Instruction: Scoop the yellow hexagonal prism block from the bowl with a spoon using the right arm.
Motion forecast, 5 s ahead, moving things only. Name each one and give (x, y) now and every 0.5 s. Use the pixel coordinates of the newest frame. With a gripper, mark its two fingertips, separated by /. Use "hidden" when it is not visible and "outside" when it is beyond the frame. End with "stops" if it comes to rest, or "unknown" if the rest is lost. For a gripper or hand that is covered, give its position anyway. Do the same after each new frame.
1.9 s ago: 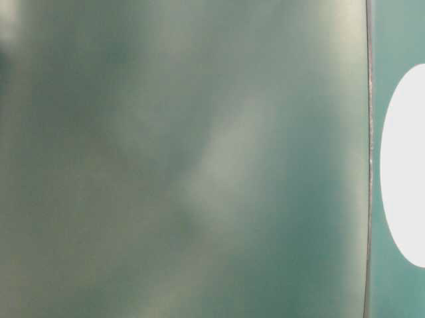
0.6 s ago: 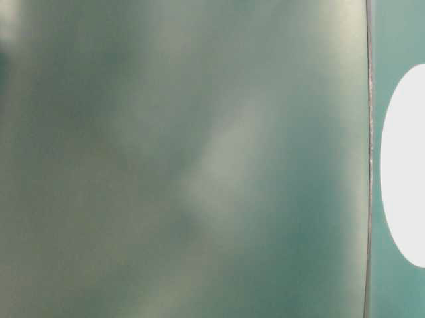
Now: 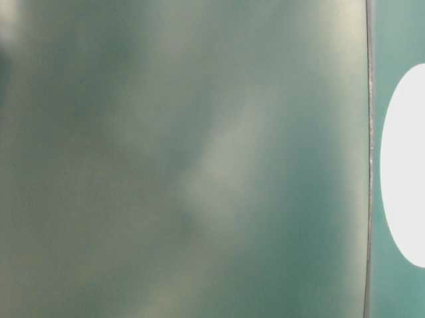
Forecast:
red plastic spoon: hidden hidden hidden hidden hidden hidden hidden hidden hidden (416, 30) (389, 49)
robot's right gripper: outside outside outside outside outside outside outside outside outside outside outside/(345, 20)

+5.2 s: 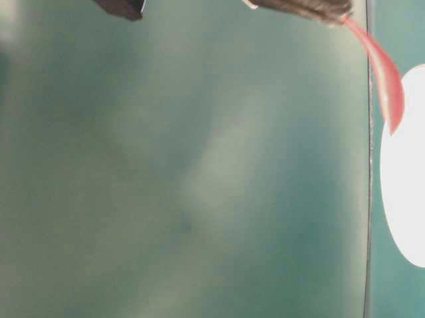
red plastic spoon: (376, 59) (374, 79) (380, 98) (388, 101) (397, 95) (412, 94) (414, 122) (411, 150) (413, 151) (407, 162) (381, 156)
yellow hexagonal block: hidden hidden hidden hidden hidden hidden hidden hidden hidden (422, 214) (387, 200)
robot's right gripper: (335, 10)/(330, 30) (329, 36)/(328, 53) (328, 84)/(332, 87) (345, 76)/(343, 82) (362, 76)/(357, 82) (388, 81)/(378, 87) (389, 122)/(377, 123) (386, 149)/(373, 147) (391, 145)/(378, 143) (378, 143)/(366, 141) (361, 123)/(348, 125)

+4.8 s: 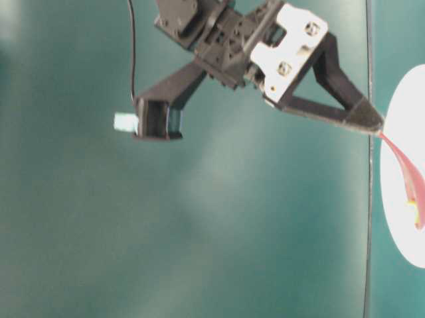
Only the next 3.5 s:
red plastic spoon: (401, 162) (352, 148) (337, 143) (322, 137) (310, 133) (309, 134) stops
yellow hexagonal block: (412, 211) (352, 184) (336, 178) (321, 173) (309, 168) (307, 169) stops
robot's right gripper: (373, 132)/(360, 132) (332, 100)/(321, 105) (294, 85)/(282, 95) (294, 84)/(281, 95) (294, 84)/(281, 95) (293, 85)/(280, 96) (291, 86)/(277, 97) unknown

